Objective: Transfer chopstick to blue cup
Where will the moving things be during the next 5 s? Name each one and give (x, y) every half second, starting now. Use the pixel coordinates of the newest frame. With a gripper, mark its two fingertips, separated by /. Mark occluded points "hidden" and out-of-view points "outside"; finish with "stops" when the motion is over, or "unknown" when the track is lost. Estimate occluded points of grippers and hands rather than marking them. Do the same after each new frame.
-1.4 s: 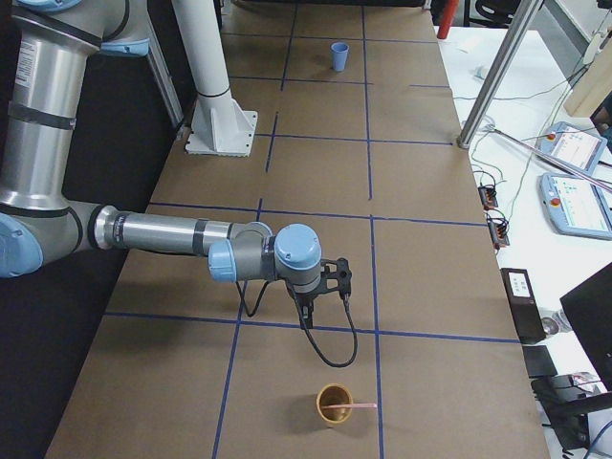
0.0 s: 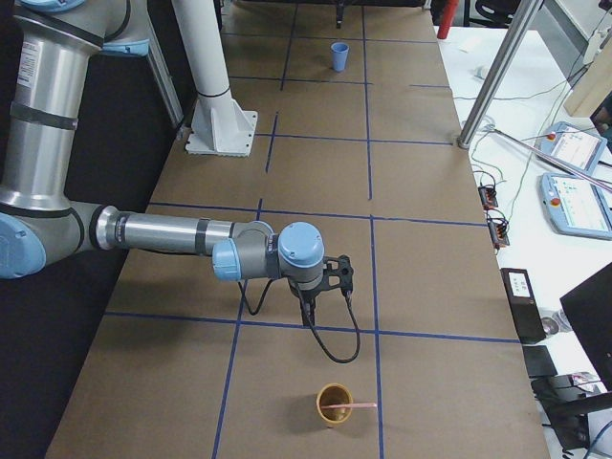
blue cup: (339, 56) (339, 56) (340, 57) (343, 58) (339, 79) (335, 102) (330, 118) (327, 122) stops
robot's left gripper: (337, 23)/(337, 30) (335, 35)/(336, 43) (336, 46)/(337, 52) (339, 52)/(339, 53) (341, 69)/(341, 69) (330, 103)/(330, 103) (325, 115)/(325, 116) (322, 119)/(322, 120) (326, 102)/(327, 108) (335, 77)/(336, 85) (335, 73)/(336, 82)
robot's right gripper: (308, 285)/(310, 318) (307, 286)/(309, 319) (306, 287)/(308, 320) (306, 287)/(309, 320) (307, 286)/(310, 319) (308, 287)/(311, 320) (308, 287)/(311, 320) (307, 281)/(310, 314) (308, 284)/(311, 317) (322, 319)/(325, 355) (351, 360)/(346, 402)

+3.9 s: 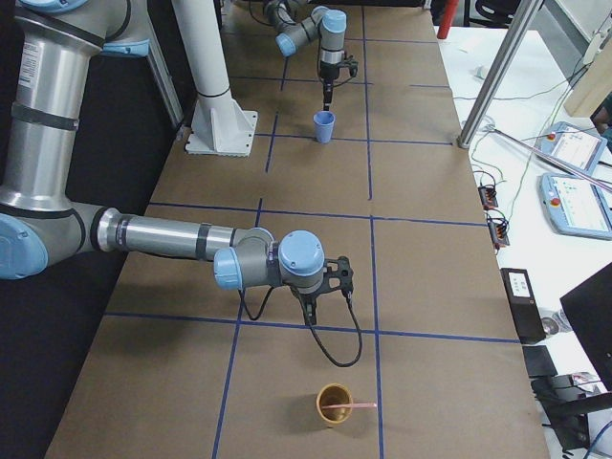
pink chopstick: (349, 406) (349, 406) (349, 406) (349, 406) (349, 406) (349, 406) (349, 405) (348, 400) (344, 386) (341, 368) (353, 294)
robot's left gripper: (325, 108)/(325, 113) (334, 78)/(335, 87) (335, 74)/(337, 82) (334, 72)/(336, 81) (333, 71)/(335, 79) (331, 65)/(332, 73) (332, 63)/(333, 70) stops
robot's right gripper: (307, 282)/(311, 315) (318, 311)/(322, 346) (347, 353)/(344, 395) (360, 392)/(352, 435) (363, 386)/(357, 427) (363, 386)/(357, 422) (364, 396)/(362, 411) (369, 398)/(368, 407) (377, 379)/(377, 383) (360, 369)/(360, 374) (366, 296)/(366, 300)

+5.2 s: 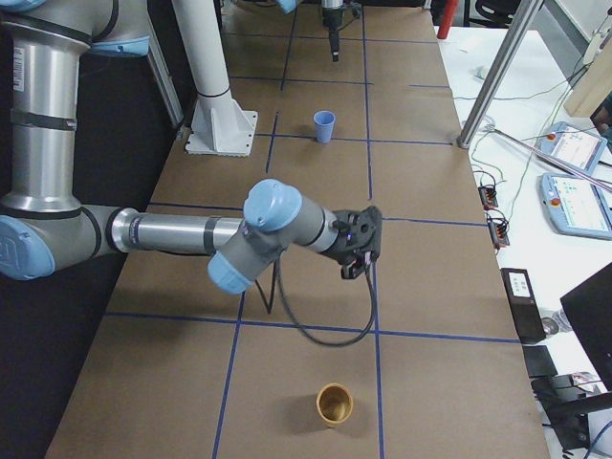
pink chopstick: (358, 268) hidden hidden hidden (330, 109) (325, 115) (329, 116) stops
robot's left gripper: (334, 55)/(335, 63) (339, 42)/(339, 50) (340, 39)/(339, 48) (339, 38)/(338, 48) (339, 38)/(338, 48) (339, 39)/(338, 48) (339, 39)/(338, 48) (343, 26)/(339, 37) (348, 5)/(341, 15) outside outside
robot's right gripper: (375, 251)/(375, 255) (385, 145)/(385, 148) (375, 100)/(374, 103) (356, 95)/(355, 97) (340, 102)/(340, 104) (332, 108)/(331, 110) (334, 95)/(331, 109) (343, 114)/(339, 134) (358, 187)/(361, 211) (351, 296)/(362, 330) (326, 332)/(334, 368)

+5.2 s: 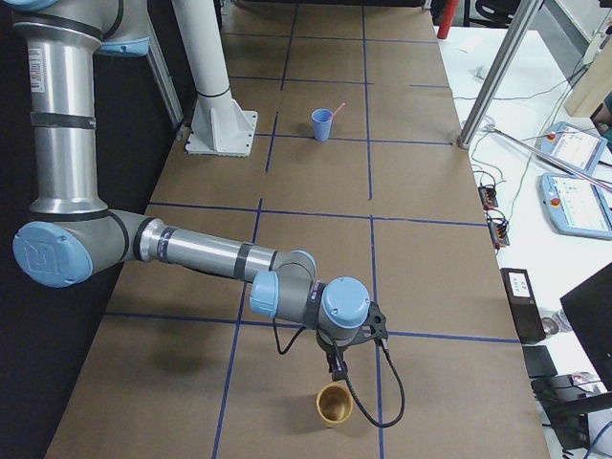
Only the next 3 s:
robot's right gripper: (324, 333)/(332, 369) (332, 315)/(339, 350) (327, 304)/(331, 338) (322, 288)/(325, 321) (309, 281)/(311, 314) stops

